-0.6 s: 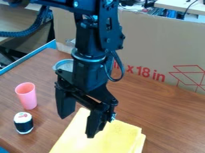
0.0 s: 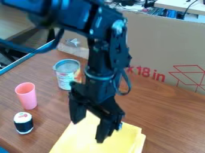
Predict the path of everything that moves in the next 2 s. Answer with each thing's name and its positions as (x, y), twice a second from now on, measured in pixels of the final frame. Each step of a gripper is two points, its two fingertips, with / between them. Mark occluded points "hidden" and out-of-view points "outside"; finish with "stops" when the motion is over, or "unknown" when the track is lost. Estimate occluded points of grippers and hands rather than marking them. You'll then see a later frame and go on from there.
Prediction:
yellow cloth: (99, 141) (99, 141) (108, 142) (131, 146) (155, 150)
black robot gripper: (75, 123)/(100, 142) (75, 139)/(98, 149) (84, 148)/(109, 152) (107, 148)/(137, 152) (130, 148)/(166, 152)

